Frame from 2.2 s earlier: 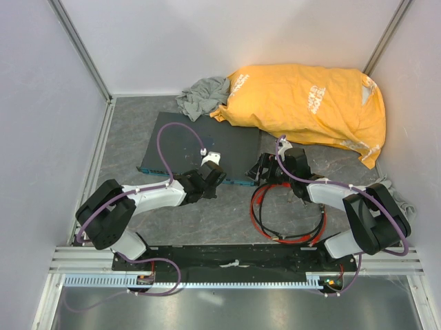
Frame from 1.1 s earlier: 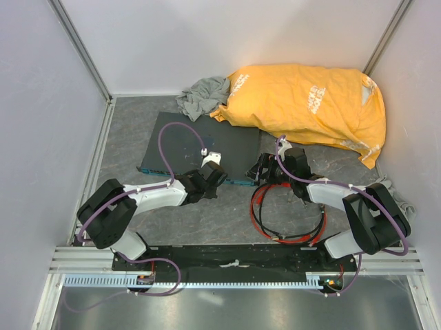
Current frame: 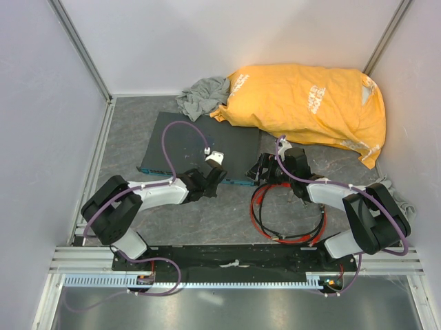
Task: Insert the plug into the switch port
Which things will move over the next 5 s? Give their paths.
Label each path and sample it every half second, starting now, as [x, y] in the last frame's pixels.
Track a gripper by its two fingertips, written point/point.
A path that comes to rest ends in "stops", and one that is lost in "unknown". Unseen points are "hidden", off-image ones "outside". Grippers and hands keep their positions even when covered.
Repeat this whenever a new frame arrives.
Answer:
robot's left gripper: [212, 188]/[212, 188] [212, 186]/[212, 186] [212, 181]/[217, 182] [211, 175]/[220, 176] [212, 189]/[212, 189] [214, 184]/[214, 184] [214, 181]/[214, 181] [212, 186]/[212, 186] [212, 183]/[212, 183] [212, 183]/[212, 183] [209, 179]/[215, 180]
robot's right gripper: [246, 174]/[260, 176] [246, 174]/[261, 176] [246, 174]/[260, 176] [246, 174]/[260, 176] [246, 174]/[260, 176] [246, 175]/[260, 177] [246, 175]/[261, 177] [246, 175]/[261, 176] [241, 177]/[255, 175] [242, 182]/[254, 181] [255, 176]/[272, 175]

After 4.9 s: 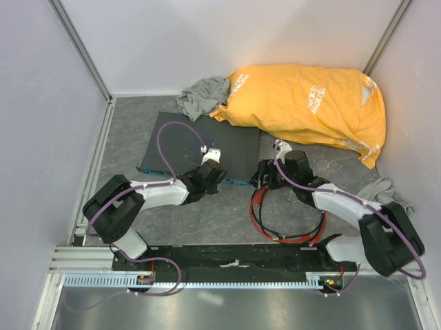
small metal plug: [290, 197] [290, 197] [290, 197] [290, 197] hidden hidden hidden hidden hidden hidden [236, 184]
robot's left gripper: [211, 182]/[213, 183] [193, 166]/[213, 170] [190, 173]/[210, 179] [199, 181]/[216, 188] [236, 186]/[252, 197] [270, 191]/[282, 202] [272, 190]/[280, 197] [269, 198]/[275, 203] [270, 197]/[271, 198] [259, 198]/[260, 199] [235, 189]/[236, 190]
robot's right gripper: [249, 181]/[265, 178] [279, 185]/[297, 186] [287, 190]/[297, 192] [291, 190]/[292, 191] [292, 192]/[292, 192] [280, 189]/[280, 189] [279, 189]/[279, 189] [275, 190]/[275, 190] [275, 189]/[276, 189] [263, 172]/[277, 182] [250, 169]/[258, 176]

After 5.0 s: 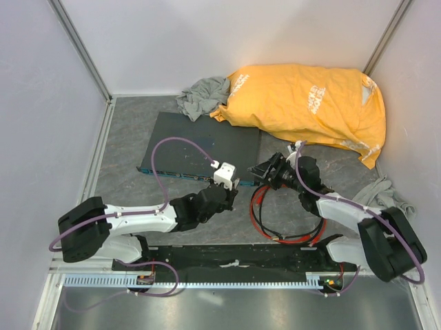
robot's left gripper: [235, 189]/[237, 190] [238, 188]/[239, 188] [239, 187]/[240, 187] [230, 186]/[244, 192] [228, 182]/[241, 189] [233, 186]/[241, 189] [236, 190]/[237, 191] [230, 193]/[230, 193] [200, 197]/[200, 197] [188, 195]/[188, 195] [188, 189]/[188, 189]
robot's right gripper: [248, 170]/[255, 176] [239, 170]/[242, 174] [239, 175]/[239, 175] [239, 177]/[239, 177] [238, 178]/[238, 178] [238, 180]/[238, 180] [237, 181]/[237, 181] [232, 174]/[238, 177] [223, 143]/[240, 139] [223, 153]/[238, 144] [222, 155]/[237, 145]

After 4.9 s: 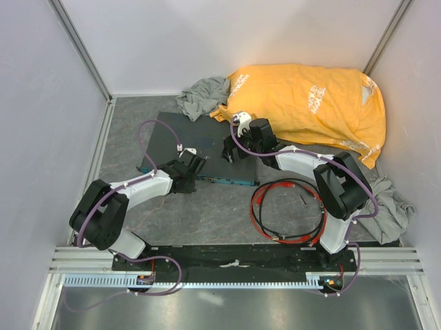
robot's right gripper: [222, 155]/[237, 145] [222, 159]/[236, 149] [224, 160]/[240, 150] [242, 178]/[262, 169] [252, 182]/[273, 175] [260, 177]/[281, 175] [262, 172]/[284, 172] [252, 170]/[273, 167] stops

